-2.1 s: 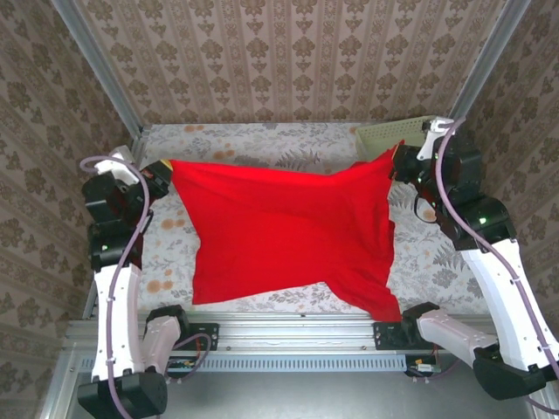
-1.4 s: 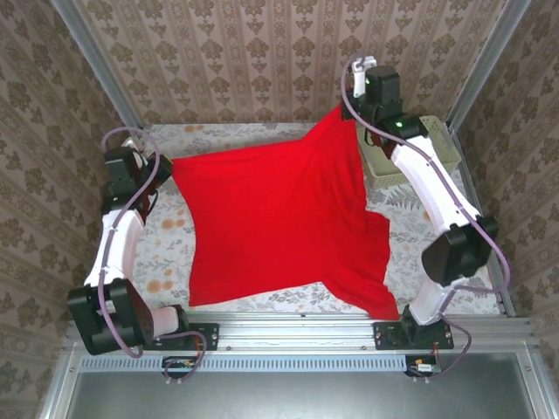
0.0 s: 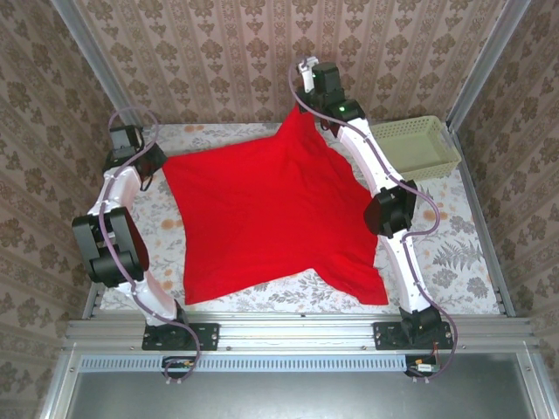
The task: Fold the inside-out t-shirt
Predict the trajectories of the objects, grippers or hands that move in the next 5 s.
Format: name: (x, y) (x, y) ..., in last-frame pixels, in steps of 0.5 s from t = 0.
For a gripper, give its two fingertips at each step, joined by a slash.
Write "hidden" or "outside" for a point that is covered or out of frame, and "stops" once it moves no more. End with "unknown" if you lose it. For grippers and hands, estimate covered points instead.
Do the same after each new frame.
red t-shirt: (280, 212) (284, 219) (288, 227) (291, 230) stops
robot's left gripper: (158, 158)/(159, 158) (167, 175)/(167, 175) (171, 205)/(171, 205) (181, 240)/(181, 239) (168, 236)/(177, 224) (179, 237)/(191, 225) (181, 236)/(188, 229) (175, 235)/(184, 228) (186, 243)/(190, 239) (189, 241)/(189, 241) (185, 231)/(185, 230)
robot's right gripper: (305, 88)/(305, 88) (321, 121)/(322, 121) (337, 149)/(338, 149) (352, 203)/(353, 203) (337, 178)/(353, 182) (320, 174)/(340, 173) (336, 193)/(337, 192) (341, 191)/(352, 190) (340, 203)/(352, 204) (340, 205)/(347, 206) (348, 197)/(349, 197)

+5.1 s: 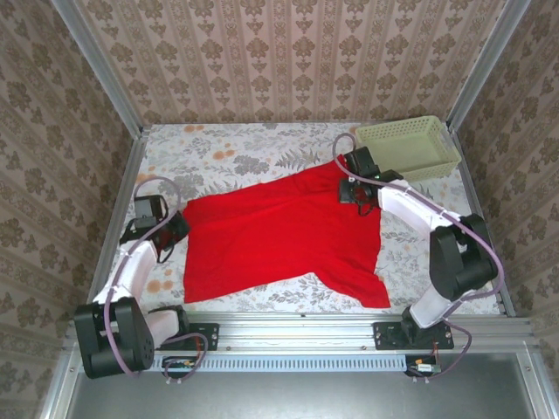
red t-shirt: (293, 230) (293, 233) (285, 221) (278, 209) (279, 219) (286, 229) stops
robot's left gripper: (183, 227)/(184, 227) (175, 214)/(175, 214) (152, 167)/(152, 167) (160, 156)/(161, 156) (167, 177)/(167, 176) (176, 219)/(176, 219) (175, 251)/(181, 242) (195, 211)/(207, 203) (204, 225)/(215, 217) stops
robot's right gripper: (349, 192)/(350, 192) (355, 178)/(355, 178) (323, 95)/(324, 95) (314, 104)/(315, 103) (320, 143)/(320, 142) (338, 187)/(339, 187) (336, 210)/(349, 209) (337, 182)/(349, 184) (304, 195)/(314, 194) (326, 186)/(335, 187) (331, 189)/(341, 189)

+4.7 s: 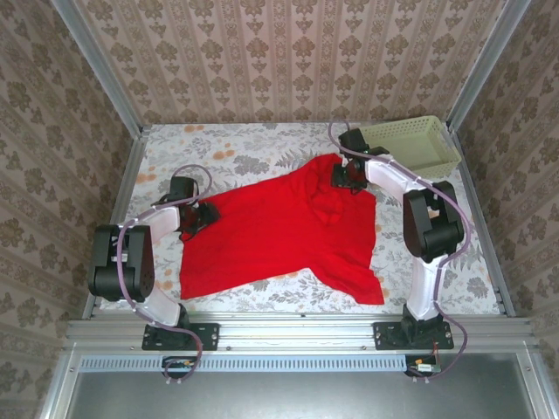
red t-shirt: (287, 229) (287, 229) (286, 229) (286, 229) (286, 229) (284, 229) (281, 231) (277, 233) (277, 233) (277, 231) (276, 228)
robot's left gripper: (204, 224)/(215, 217) (203, 225)/(215, 217) (202, 225)/(213, 217) (201, 225)/(213, 217) (201, 225)/(213, 217) (200, 225)/(212, 217) (195, 227)/(207, 219) (190, 230)/(208, 220) (192, 220)/(211, 210) (183, 222)/(199, 208) (170, 206)/(190, 187)
robot's right gripper: (335, 183)/(344, 183) (331, 189)/(339, 189) (342, 193)/(343, 193) (336, 190)/(345, 191) (335, 192)/(338, 192) (355, 191)/(356, 191) (370, 219)/(371, 219) (366, 216)/(380, 219) (306, 169)/(319, 170) (315, 164)/(327, 167) (328, 155)/(340, 158)

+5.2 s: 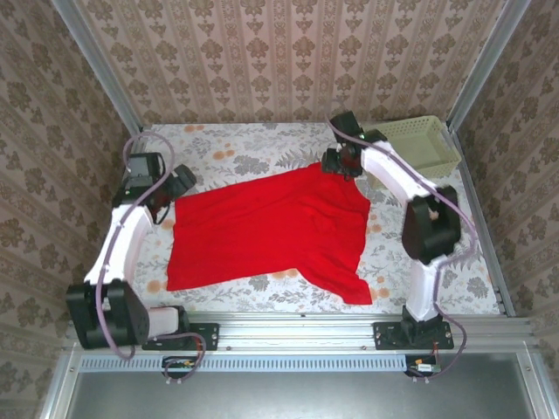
red t-shirt: (276, 228) (276, 228) (276, 228) (276, 228) (277, 227) (279, 226) (280, 224) (281, 219) (278, 210) (275, 205) (275, 205)
robot's left gripper: (162, 198)/(187, 179) (176, 270)/(204, 255) (172, 291)/(194, 276) (183, 290)/(199, 278) (193, 276)/(195, 274) (190, 267)/(190, 266) (189, 261)/(189, 261) (190, 257)/(191, 257) (184, 224)/(184, 224) (183, 222)/(185, 220) (162, 219)/(179, 207)
robot's right gripper: (329, 168)/(345, 170) (357, 248)/(374, 249) (357, 283)/(375, 285) (359, 287)/(377, 290) (358, 286)/(376, 289) (359, 294)/(374, 296) (363, 296)/(363, 296) (376, 249)/(377, 250) (342, 167)/(343, 167) (326, 149)/(327, 149) (328, 169)/(340, 169)

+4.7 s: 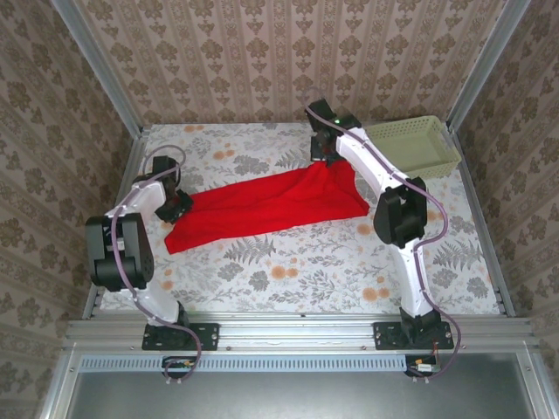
red t-shirt: (275, 205) (275, 205) (275, 205) (274, 204) (292, 208) (300, 209) (301, 211) (306, 213) (310, 216) stops
robot's left gripper: (178, 217)/(184, 213) (160, 222)/(180, 210) (166, 241)/(191, 229) (171, 231)/(182, 225) (173, 224)/(179, 220) (189, 245)/(207, 238) (198, 246)/(206, 242) (194, 229)/(194, 228) (167, 243)/(181, 236) (200, 219)/(219, 213) (215, 218)/(232, 212)
robot's right gripper: (328, 156)/(329, 156) (329, 173)/(344, 173) (324, 187)/(340, 188) (341, 198)/(349, 199) (377, 198)/(378, 198) (370, 201)/(384, 204) (375, 211)/(387, 215) (397, 216)/(397, 217) (402, 222)/(402, 222) (391, 208)/(407, 213) (357, 204)/(374, 205)

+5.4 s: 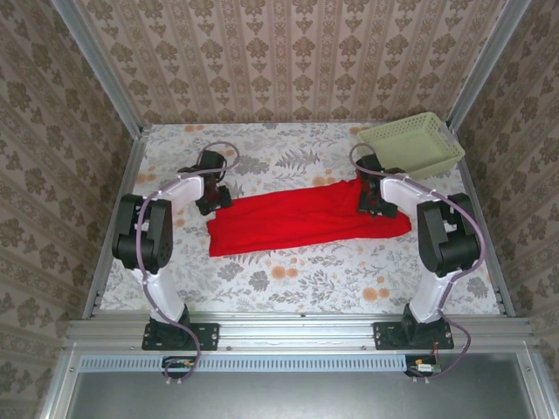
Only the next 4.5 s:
red t-shirt: (313, 217) (310, 217) (305, 217) (301, 217) (299, 216) (296, 216) stops
robot's left gripper: (212, 208)/(225, 205) (214, 208)/(218, 207) (209, 207)/(209, 207) (202, 209)/(203, 209) (199, 211)/(200, 210) (191, 214)/(191, 214) (178, 218)/(195, 212) (193, 260)/(214, 253) (190, 262)/(205, 254) (193, 256)/(198, 252)
robot's right gripper: (368, 209)/(387, 212) (378, 206)/(397, 211) (382, 208)/(385, 209) (390, 206)/(391, 206) (393, 211)/(394, 212) (391, 212)/(391, 213) (382, 211)/(398, 215) (376, 226)/(396, 235) (374, 233)/(388, 240) (384, 223)/(384, 223)

